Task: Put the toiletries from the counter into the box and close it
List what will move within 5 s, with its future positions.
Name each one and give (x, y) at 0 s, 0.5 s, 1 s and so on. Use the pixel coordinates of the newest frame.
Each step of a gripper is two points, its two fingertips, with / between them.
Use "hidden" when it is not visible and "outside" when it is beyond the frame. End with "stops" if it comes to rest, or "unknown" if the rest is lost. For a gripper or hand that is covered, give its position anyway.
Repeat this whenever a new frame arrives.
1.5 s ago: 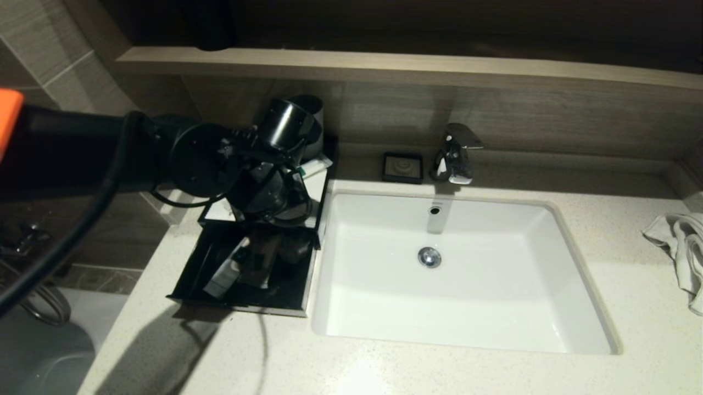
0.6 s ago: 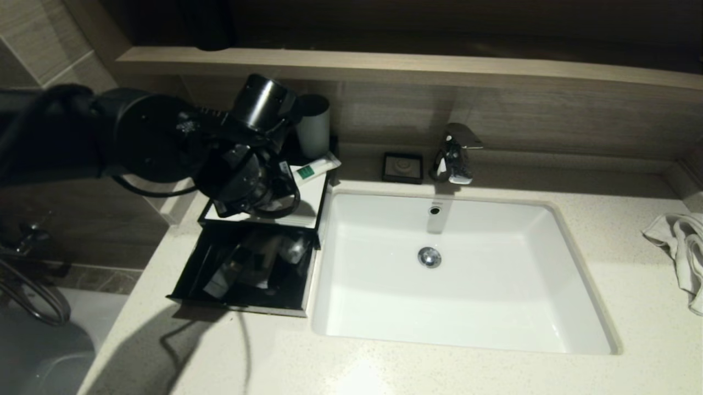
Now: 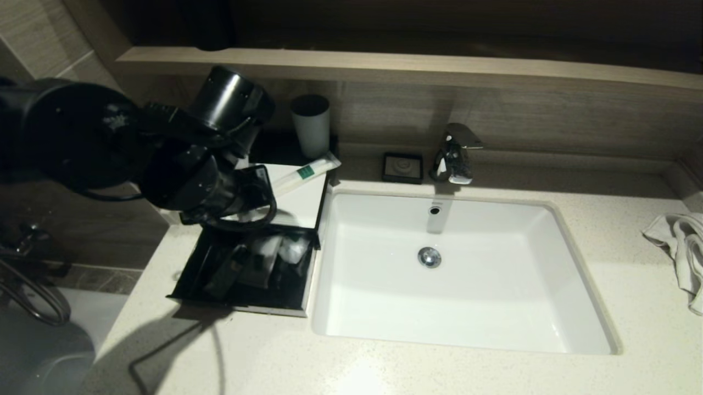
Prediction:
long white wrapped toiletry packet: (228, 184) (214, 200) (198, 218) (183, 251) (176, 273) (176, 285) (187, 283) (206, 275) (210, 268) (212, 263) (217, 262)
robot's left gripper: (239, 198)/(241, 197) (196, 222)/(198, 222) (160, 260)/(163, 260) (140, 300)/(142, 301) (129, 322)/(132, 322) (123, 337)/(126, 338) (141, 327)/(143, 328) (167, 313)/(169, 313) (174, 303)/(176, 304) (187, 289)/(188, 289) (204, 281)/(205, 281)

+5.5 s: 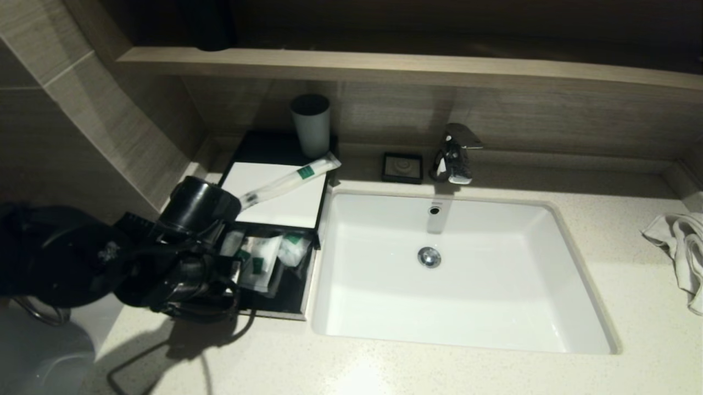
robot's left gripper: (214, 271)/(215, 271) (218, 261)/(219, 261) (217, 257)/(224, 258) (195, 250)/(239, 254) (172, 238)/(233, 243) (166, 223)/(218, 227) (212, 201)/(214, 201) (228, 193)/(229, 193) (233, 191)/(234, 191) (238, 188)/(239, 189) (239, 184)/(240, 184)

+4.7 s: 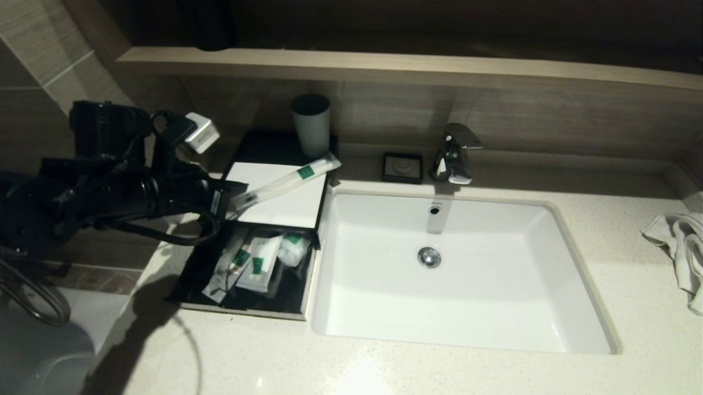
robot's left gripper: (241, 185)/(242, 186) (240, 184)/(241, 184) (230, 178)/(254, 193) (233, 180)/(265, 204) (233, 182)/(268, 209) (234, 184)/(270, 212) (235, 186)/(271, 214) (235, 185)/(272, 212) (245, 187)/(263, 201) (253, 195)/(254, 196) (250, 191)/(251, 192)

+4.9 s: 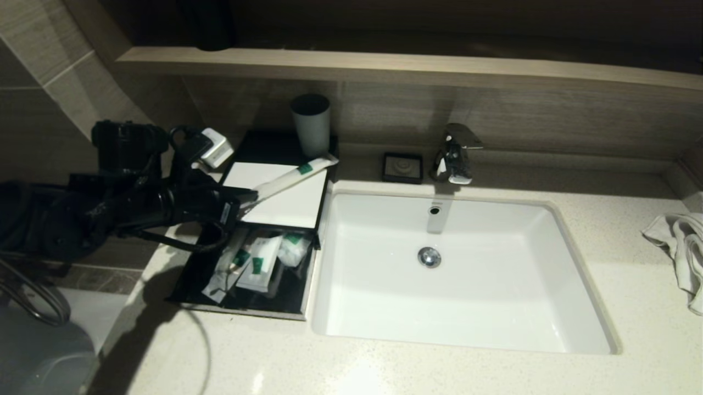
wrapped toothbrush with green label: (285, 181) (279, 182) (272, 185) (239, 215) (202, 243) (179, 268) (175, 287) (185, 278) (203, 263) (219, 260) (229, 259)
robot's left gripper: (251, 192)/(252, 193) (246, 185)/(247, 185) (233, 196)/(234, 196) (201, 227)/(202, 227) (151, 255)/(153, 256) (129, 287)/(131, 287) (121, 314)/(123, 314) (142, 296)/(143, 296) (166, 280)/(168, 280) (192, 269)/(193, 269) (205, 268)/(206, 268)

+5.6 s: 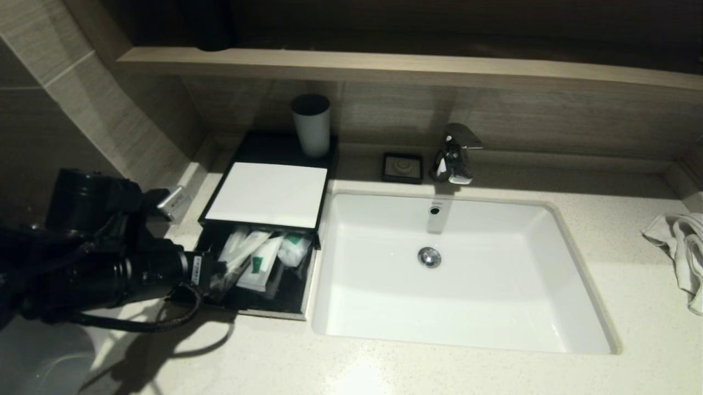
wrapped toothbrush with green label: (236, 258) (242, 259) (243, 258) (243, 258) (243, 258) (242, 257) (242, 256) (235, 258) (223, 260) (221, 261) (225, 257)
robot's left gripper: (218, 265)/(220, 266) (224, 266)/(226, 266) (216, 257)/(237, 259) (204, 246)/(246, 249) (204, 250)/(252, 255) (208, 257)/(253, 265) (227, 261)/(231, 262) (222, 261)/(223, 261) (202, 269)/(203, 270) (195, 278)/(196, 278) (200, 270)/(201, 270)

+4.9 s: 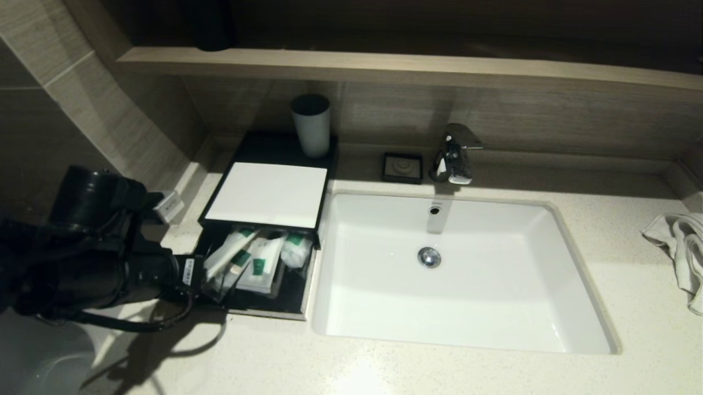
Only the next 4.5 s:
wrapped toothbrush with green label: (224, 257) (233, 257) (240, 259) stops
robot's left gripper: (198, 272)/(200, 272) (216, 269)/(217, 269) (227, 271)/(228, 271) (233, 276)/(234, 276) (237, 271)/(239, 271) (225, 261)/(254, 263) (204, 245)/(252, 247) (157, 250)/(210, 252) (148, 310)/(150, 310) (160, 340)/(162, 341)

